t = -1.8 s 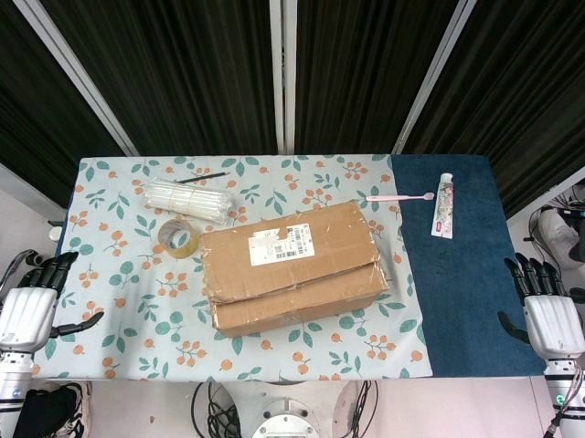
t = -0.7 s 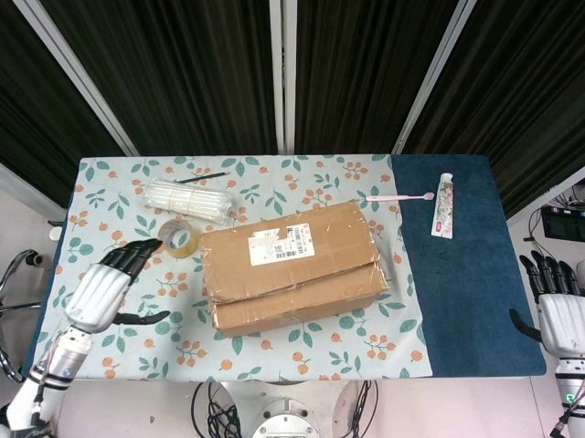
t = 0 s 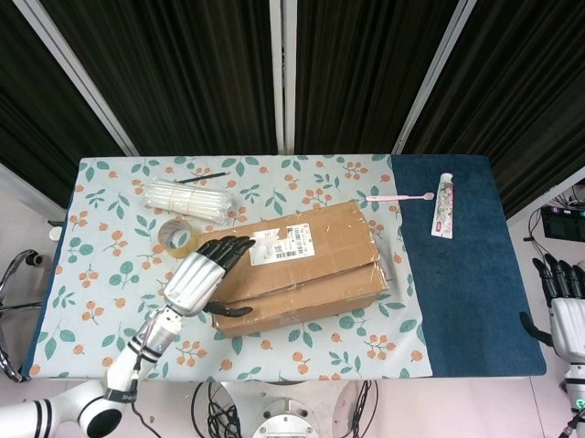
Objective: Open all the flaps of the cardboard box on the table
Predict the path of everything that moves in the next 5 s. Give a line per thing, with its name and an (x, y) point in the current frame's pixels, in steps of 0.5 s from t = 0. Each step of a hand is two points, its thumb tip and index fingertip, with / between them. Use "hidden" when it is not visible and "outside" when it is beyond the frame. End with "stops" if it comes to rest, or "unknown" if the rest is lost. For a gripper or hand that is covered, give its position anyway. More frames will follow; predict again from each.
brown cardboard box: (292, 268) (291, 267) (291, 266) (290, 260) stops
left robot hand: (251, 309)/(255, 241) (245, 299)/(259, 238) (238, 282)/(258, 227) (228, 223)/(237, 168) (213, 191)/(205, 134) (181, 234)/(158, 174) (129, 286)/(103, 229) (92, 324)/(65, 270) (92, 326)/(66, 272) (92, 326)/(67, 272) (96, 325)/(72, 271)
right robot hand: (522, 313)/(534, 259) (522, 312)/(535, 259) (522, 312)/(535, 258) (522, 310)/(535, 256) (519, 304)/(532, 251) (505, 285)/(504, 238) (410, 261)/(388, 221) (320, 247)/(285, 214) (297, 255)/(266, 227) (295, 250)/(264, 224) (298, 244)/(265, 219)

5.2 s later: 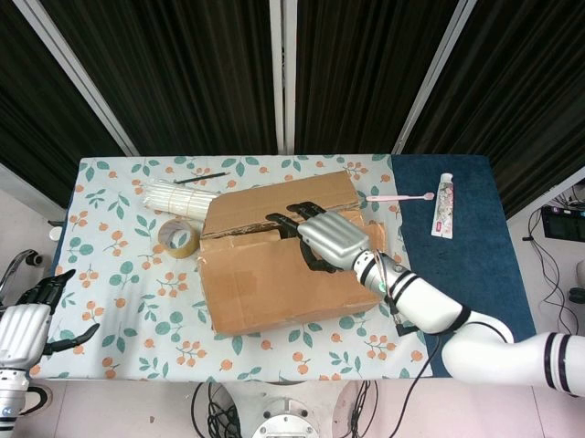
brown cardboard box: (290, 255) (288, 255) (295, 278) (292, 268) (292, 268) (292, 268) (303, 265) stops
left robot hand: (99, 324)/(75, 270) (103, 324)/(80, 270) (107, 326)/(86, 271) (109, 327)/(88, 272) (101, 323)/(78, 270) (97, 322)/(73, 269) (99, 320)/(75, 268) (107, 320)/(85, 267) (120, 320)/(101, 266) (120, 318)/(99, 264) (113, 317)/(92, 263)
right robot hand: (301, 242)/(266, 216) (335, 270)/(293, 242) (390, 299)/(339, 259) (346, 276)/(313, 262) (314, 277)/(289, 266) (311, 278)/(291, 272) (330, 273)/(312, 260) (381, 255)/(358, 240) (446, 252)/(420, 238) (442, 249)/(407, 216) (359, 259)/(319, 211)

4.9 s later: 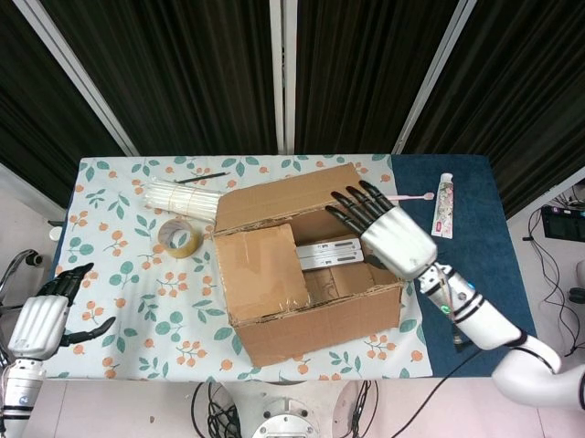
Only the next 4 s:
brown cardboard box: (306, 265) (306, 265) (304, 266) (298, 267) (298, 267) (288, 267) (293, 267) stops
left robot hand: (114, 318)/(92, 264) (110, 314)/(88, 260) (104, 313)/(81, 259) (97, 314)/(73, 260) (97, 314)/(74, 259) (91, 316)/(67, 262) (97, 315)/(72, 260) (104, 315)/(81, 259) (110, 316)/(89, 259)
right robot hand: (366, 258)/(325, 208) (334, 264)/(293, 221) (308, 270)/(266, 229) (286, 269)/(241, 223) (245, 264)/(197, 208) (192, 272)/(144, 222) (318, 258)/(284, 206) (436, 277)/(424, 222) (500, 318)/(507, 262)

